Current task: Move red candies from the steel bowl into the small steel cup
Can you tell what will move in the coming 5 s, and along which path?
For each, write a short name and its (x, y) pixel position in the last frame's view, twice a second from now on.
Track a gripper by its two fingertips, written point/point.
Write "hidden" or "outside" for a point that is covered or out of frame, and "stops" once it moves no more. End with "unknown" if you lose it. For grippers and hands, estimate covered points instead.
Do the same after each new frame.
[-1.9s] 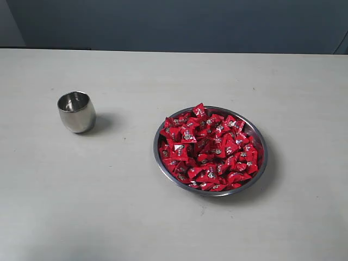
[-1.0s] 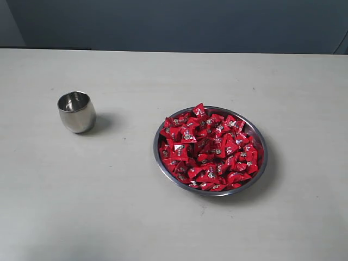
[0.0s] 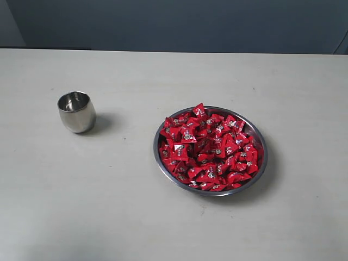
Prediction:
robot's right gripper: outside outside outside outside outside (334, 57)/(334, 57) (248, 116)/(248, 116) (228, 120)/(228, 120) (214, 121)/(230, 118) (178, 121)/(192, 117) (179, 126)/(194, 123)

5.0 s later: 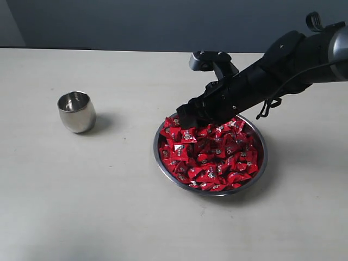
red wrapped candy: (188, 135) (188, 135) hidden hidden hidden hidden hidden hidden hidden (117, 81) (87, 82)
robot's right gripper: (179, 126)/(194, 123) (180, 133)/(195, 130) (177, 134)/(193, 131) (175, 144)/(190, 140) (179, 143)/(187, 142) (182, 130)/(190, 128) (189, 101)/(198, 99) (196, 95)/(205, 92) (159, 114)/(166, 109) (110, 87)/(117, 83) (74, 91)/(82, 87)

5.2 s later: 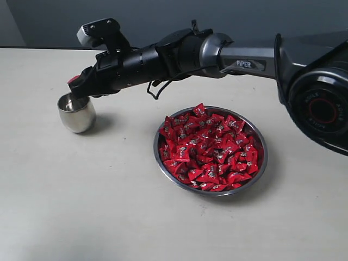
red wrapped candy: (76, 83) (73, 87) (71, 89) (71, 88) (73, 94) (75, 104) stops
robot's right gripper: (67, 89)/(75, 85) (58, 90)/(66, 86) (63, 95)/(71, 92) (63, 93)/(71, 90) (61, 94)/(74, 88) (60, 95)/(73, 89) (85, 94)/(98, 86) (128, 57)/(136, 54) (195, 55)/(204, 52) (255, 85)/(265, 83) (260, 112)/(271, 111)

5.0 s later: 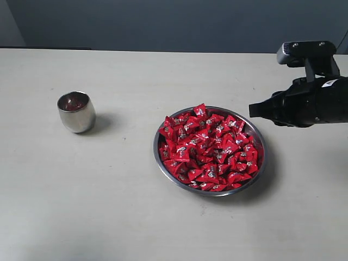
red wrapped candy: (172, 144) (172, 144) (172, 144) (172, 144) (172, 144) (172, 144) (172, 144) (172, 144) (172, 144) (170, 144) (166, 146)
robot's right gripper: (260, 112)/(271, 111) (217, 130)/(227, 129) (193, 136)/(203, 135) (188, 146)/(197, 146) (182, 150)/(191, 151) (181, 151)/(191, 151) (177, 149)/(194, 149) (175, 147)/(192, 147) (171, 153)/(188, 155) (170, 154)/(187, 156) (167, 157)/(183, 158)

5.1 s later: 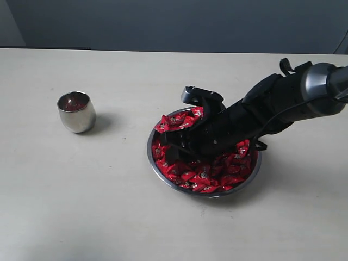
red wrapped candy: (165, 147) (163, 146) (161, 146) hidden hidden hidden hidden (210, 86) hidden (83, 79) (63, 83)
robot's right gripper: (164, 161)/(180, 162) (161, 163)/(178, 164) (159, 159)/(171, 160) (162, 161)/(172, 162) (164, 143)/(174, 142) (181, 122)/(190, 120) (209, 92)/(219, 91) (177, 87)/(186, 85) (119, 80)/(128, 76) (79, 92)/(88, 88) (60, 93)/(68, 89)

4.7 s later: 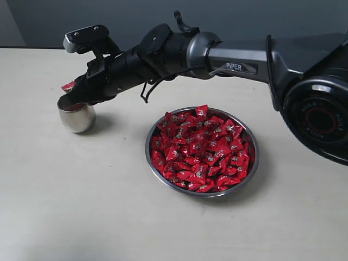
red wrapped candy: (70, 88) (59, 80) (67, 88) (69, 85) (70, 84) hidden hidden (70, 101) stops
robot's right gripper: (67, 98)/(76, 94) (55, 91)/(64, 86) (64, 98)/(72, 93) (67, 93)/(76, 88) (67, 94)/(75, 90) (63, 96)/(78, 89) (63, 99)/(80, 90) (90, 54)/(99, 50) (184, 30)/(194, 28) (225, 64)/(235, 62) (233, 78)/(244, 76)

